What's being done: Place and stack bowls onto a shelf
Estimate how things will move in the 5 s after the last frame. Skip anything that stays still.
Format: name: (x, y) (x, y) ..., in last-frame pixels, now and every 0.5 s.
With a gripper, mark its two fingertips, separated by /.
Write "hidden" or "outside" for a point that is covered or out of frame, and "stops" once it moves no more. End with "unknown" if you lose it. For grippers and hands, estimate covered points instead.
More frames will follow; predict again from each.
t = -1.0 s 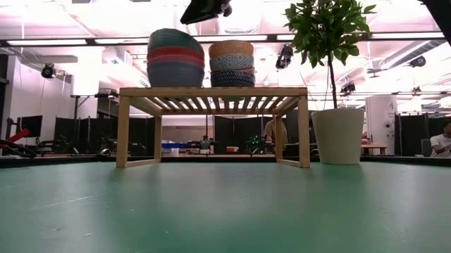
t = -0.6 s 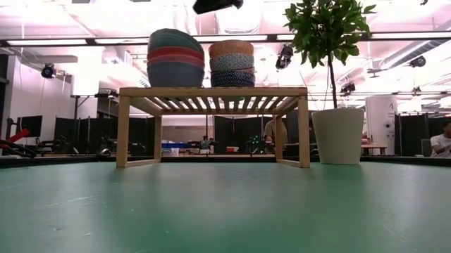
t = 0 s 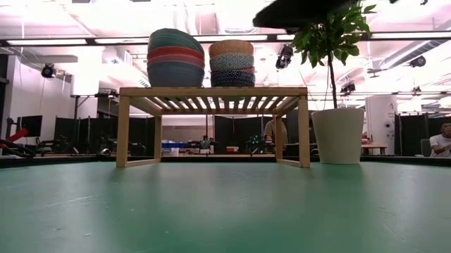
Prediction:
robot's left gripper: outside outside outside (196, 25)/(199, 24) (196, 36)/(199, 35) (198, 42)/(201, 40) outside (129, 2)/outside (105, 16)/(100, 11) (97, 22)/(91, 17) (96, 43)/(89, 39)
robot's right gripper: (249, 21)/(247, 24) (292, 14)/(288, 16) outside/(306, 2) outside/(306, 2) (311, 1)/(306, 4) (311, 1)/(306, 5) (319, 4)/(314, 7) (335, 3)/(329, 7) (356, 14)/(351, 17) (374, 21)/(366, 26) (365, 80)/(360, 82)

